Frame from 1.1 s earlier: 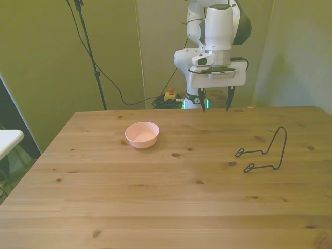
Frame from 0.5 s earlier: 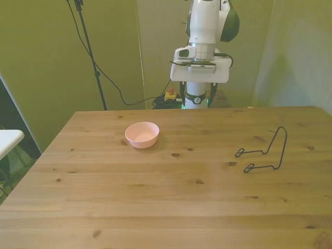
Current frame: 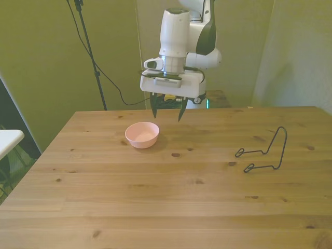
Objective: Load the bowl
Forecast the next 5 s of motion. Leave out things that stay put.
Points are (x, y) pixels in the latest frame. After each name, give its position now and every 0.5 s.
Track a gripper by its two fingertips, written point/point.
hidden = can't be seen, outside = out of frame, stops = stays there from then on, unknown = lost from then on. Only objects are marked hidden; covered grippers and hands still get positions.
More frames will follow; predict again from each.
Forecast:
pink bowl: (142, 135) (142, 135) (142, 135) (143, 135) (150, 131) (163, 125) (177, 121) (199, 131) (225, 128) (246, 132) (256, 136)
gripper: (156, 116)/(178, 119) (145, 132)/(166, 137) (147, 136)/(167, 141) (154, 138)/(167, 141) (159, 140)/(164, 141) (171, 131)/(171, 131) (190, 116)/(190, 116) (213, 128)/(213, 128) (241, 118)/(241, 118) (266, 123)/(266, 123) (274, 121)/(274, 121)

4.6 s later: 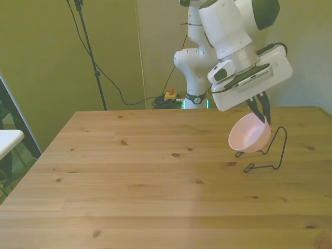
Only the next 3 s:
pink bowl: (250, 133) (258, 137) (264, 139) (265, 139) (264, 141) (261, 143) (261, 145)
gripper: (268, 122)/(268, 122) (274, 123)/(274, 123) (277, 126)/(277, 126) (276, 124)/(276, 124) (274, 127)/(274, 127) (271, 130)/(271, 130) (271, 131)/(271, 131)

